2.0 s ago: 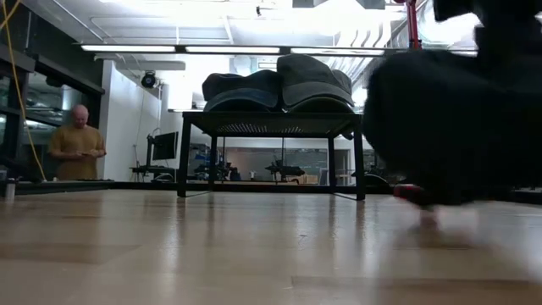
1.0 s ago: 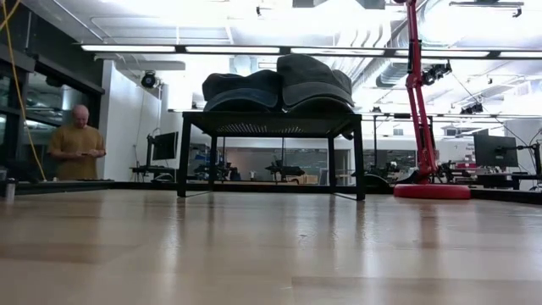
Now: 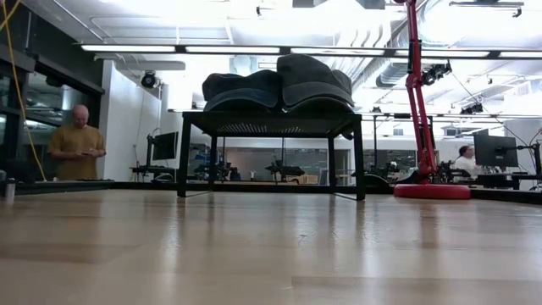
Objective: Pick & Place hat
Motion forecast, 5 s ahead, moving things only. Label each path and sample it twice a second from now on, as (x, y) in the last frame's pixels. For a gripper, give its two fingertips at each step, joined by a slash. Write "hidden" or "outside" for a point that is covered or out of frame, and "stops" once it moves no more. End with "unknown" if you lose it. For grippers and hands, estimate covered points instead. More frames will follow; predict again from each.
black baseball cap: hidden hidden (278, 2) (278, 4) (278, 6) (281, 7) (289, 7) (307, 3) (301, 2) (277, 6) (254, 9)

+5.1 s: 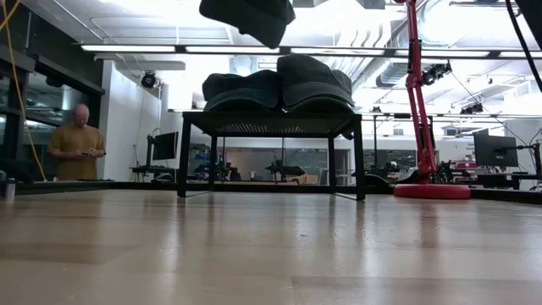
black baseball cap: (249, 10) (248, 10) (247, 10) (245, 13) (241, 28) (246, 49) (246, 60) (243, 68) (243, 71) stops
robot's left gripper: outside outside outside outside (239, 7)/(239, 7) (247, 30)/(247, 30) (245, 54)/(245, 54) (238, 62)/(238, 62) (237, 63)/(238, 62) (240, 56)/(241, 54) (233, 40)/(240, 31)
robot's right gripper: outside outside outside outside outside outside outside (255, 19)/(260, 28) (245, 44)/(251, 53) (252, 54)/(259, 62) (254, 56)/(260, 64)

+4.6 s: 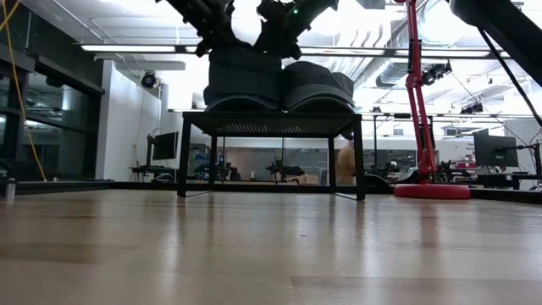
robot's left gripper: (240, 54)/(242, 52) (231, 32)/(238, 22) (224, 27)/(232, 17) (224, 20)/(231, 10) outside (152, 4)/outside (127, 7)/outside (145, 35)/(133, 9) (145, 47)/(135, 23) (147, 67)/(142, 48) (146, 81)/(144, 65)
robot's right gripper: (252, 54)/(259, 62) (254, 56)/(260, 64) (255, 52)/(262, 59) (273, 20)/(279, 29) outside outside outside/(372, 2) (414, 5)/(397, 31) (425, 22)/(408, 47) (431, 49)/(417, 72) (419, 73)/(412, 90)

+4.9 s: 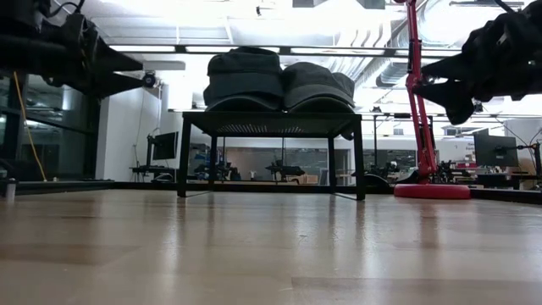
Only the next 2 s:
robot's left gripper: (145, 83)/(144, 67) (151, 74)/(148, 57) (152, 88)/(152, 72) (151, 98)/(144, 81) (151, 98)/(144, 82)

